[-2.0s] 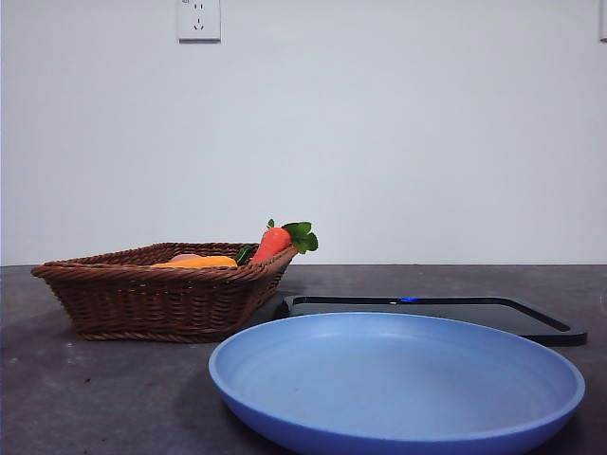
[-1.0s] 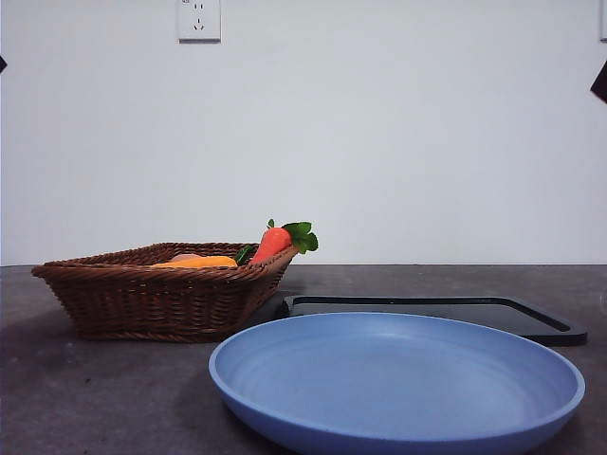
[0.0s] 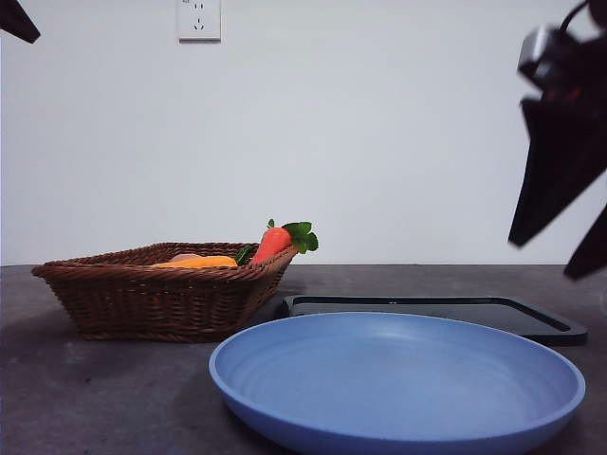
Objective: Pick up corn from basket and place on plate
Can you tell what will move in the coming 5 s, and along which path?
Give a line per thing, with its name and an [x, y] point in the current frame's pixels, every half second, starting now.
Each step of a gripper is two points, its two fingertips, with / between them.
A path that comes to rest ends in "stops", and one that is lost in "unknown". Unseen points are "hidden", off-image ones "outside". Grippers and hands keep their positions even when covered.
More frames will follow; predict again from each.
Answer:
blue plate: [396, 384] [396, 383] [394, 382] [428, 261] [452, 168] [450, 165] [439, 190] [402, 237] [382, 255] [384, 255] [390, 253]
orange corn cob: [192, 271] [192, 271] [192, 271] [192, 271] [192, 271] [192, 270] [199, 218] [268, 161] [334, 215] [350, 229] [370, 233]
left gripper: [36, 39]/[0, 73] [38, 43]/[0, 77] [43, 54]/[0, 88] [127, 135]/[65, 165] [202, 235]/[149, 237] [202, 276]/[158, 280] [212, 224]/[170, 223] [282, 159]/[233, 168] [350, 209]/[300, 218] [363, 208]/[313, 222] [366, 161]/[322, 195]
right gripper: [514, 244]/[570, 277] [490, 329]/[532, 350] [502, 363]/[515, 371] [545, 227]/[555, 237] [562, 149]/[572, 160] [559, 147]/[569, 159] [552, 172]/[561, 183] [512, 230]/[520, 240] [487, 254]/[495, 264] [489, 254]/[496, 264] [494, 254]/[502, 263]

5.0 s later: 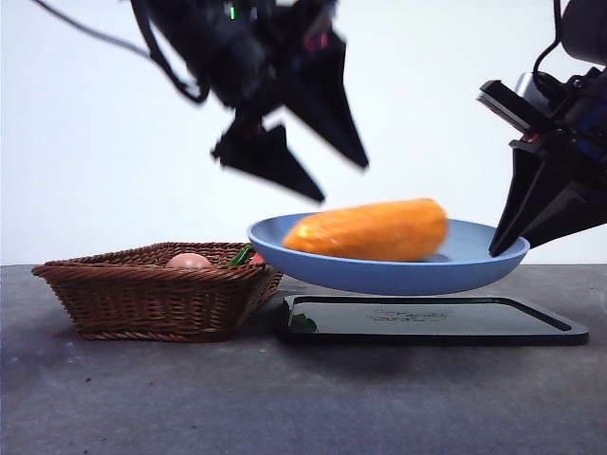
blue plate: [389, 253] [417, 253] [408, 296] [408, 300] stops
orange corn cob: [367, 232] [434, 240] [414, 281] [419, 289] stops
left gripper: [366, 165]/[322, 199] [368, 64]/[326, 111] [361, 47]/[320, 97] [361, 47]/[320, 97] [361, 47]/[320, 97] [349, 62]/[323, 92] [329, 74]/[325, 78] [301, 57]/[297, 61] outside outside outside
right gripper: [493, 254]/[501, 264] [514, 251]/[522, 260] [490, 292]/[501, 298] [482, 262]/[518, 282] [497, 92]/[539, 122] [518, 108]/[552, 130] [516, 138]/[524, 143] [510, 134]/[520, 139] stops

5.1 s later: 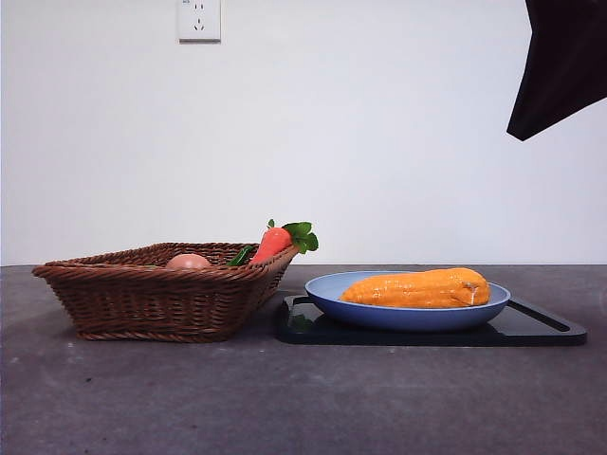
right gripper: [510, 134]/[520, 139] [510, 134]/[520, 139] [510, 134]/[520, 139] [510, 134]/[520, 139] [529, 100]/[537, 106] outside outside outside outside outside outside

